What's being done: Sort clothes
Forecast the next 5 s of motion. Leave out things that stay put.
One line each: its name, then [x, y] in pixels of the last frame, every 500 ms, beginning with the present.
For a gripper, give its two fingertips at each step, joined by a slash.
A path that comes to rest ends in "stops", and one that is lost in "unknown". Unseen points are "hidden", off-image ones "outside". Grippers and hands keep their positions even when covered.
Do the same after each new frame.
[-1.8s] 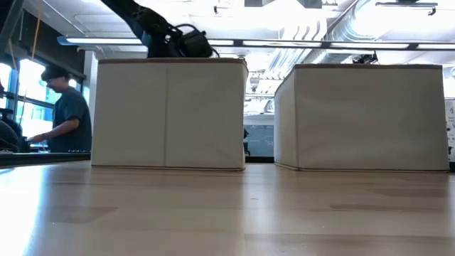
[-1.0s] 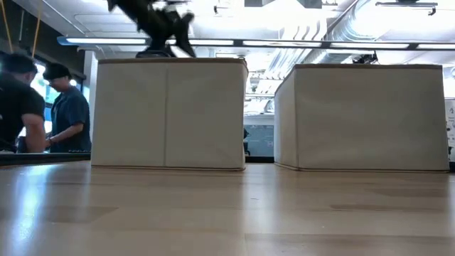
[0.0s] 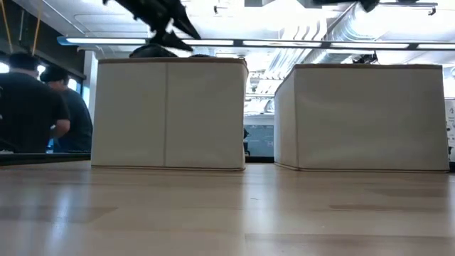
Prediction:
left gripper: [193, 50]/[201, 38] [168, 51]/[175, 40] [144, 86]/[157, 82] [152, 69]/[161, 65] [161, 37]/[166, 31] outside outside outside [118, 24]/[122, 20] [132, 39]/[129, 29] [108, 43]/[103, 35]
right gripper: [314, 4]/[317, 0] [252, 27]/[248, 11] [220, 64]/[213, 58] [220, 93]/[212, 89] [216, 92]/[208, 88] outside outside [403, 4]/[399, 0] [395, 4]/[392, 0] [393, 29]/[409, 11] [393, 63]/[409, 46]

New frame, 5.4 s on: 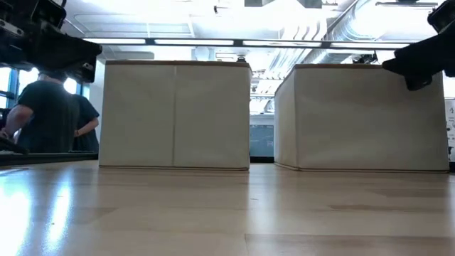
plain beige fabric bin: [361, 118] [361, 119] [360, 119] [360, 119] [361, 119] [361, 119] [361, 119] [361, 119] [361, 119] [352, 118] [340, 117]
left gripper: [102, 51]/[102, 47] [105, 50]/[105, 46] [104, 69]/[104, 65] [107, 59]/[106, 54] [107, 55]/[107, 51] [106, 67]/[106, 63] [105, 74]/[105, 70] stops
right gripper: [382, 65]/[395, 53] [359, 53]/[368, 43] [351, 69]/[358, 57] [351, 70]/[358, 58] [357, 54]/[368, 43] [366, 28]/[385, 16] [356, 16]/[375, 6] [315, 26]/[323, 19] [303, 65]/[301, 59] [291, 78]/[287, 71] [278, 82]/[272, 73]

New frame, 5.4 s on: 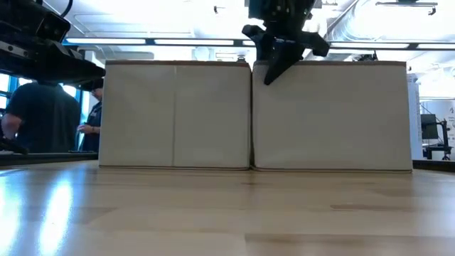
beige fabric bin with centre seam: [176, 115] [176, 115] [176, 115] [165, 115] [152, 115] stops
plain beige fabric bin: [331, 116] [328, 117] [328, 117] [315, 117] [303, 117] [303, 117] [303, 117] [305, 117] [311, 117] stops
right gripper: [267, 85]/[260, 75] [282, 44]/[267, 36] [379, 62]/[371, 58] [395, 91]/[391, 88] [383, 96]/[379, 93] [379, 61]/[376, 57] [358, 35]/[359, 29] [354, 40]/[355, 35] [373, 45]/[374, 40] [372, 46]/[373, 41] [370, 49]/[371, 44]

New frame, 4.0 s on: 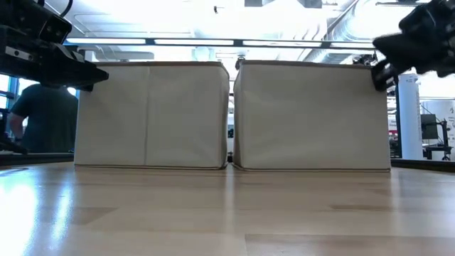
left gripper: [108, 78]/[108, 73] [108, 78]/[108, 74] [108, 77]/[108, 72] [107, 66]/[107, 61] [103, 58]/[103, 52] stops
right gripper: [373, 45]/[374, 40] [372, 46]/[373, 41] [370, 49]/[371, 44] [366, 61]/[367, 56] [365, 65]/[366, 60] stops

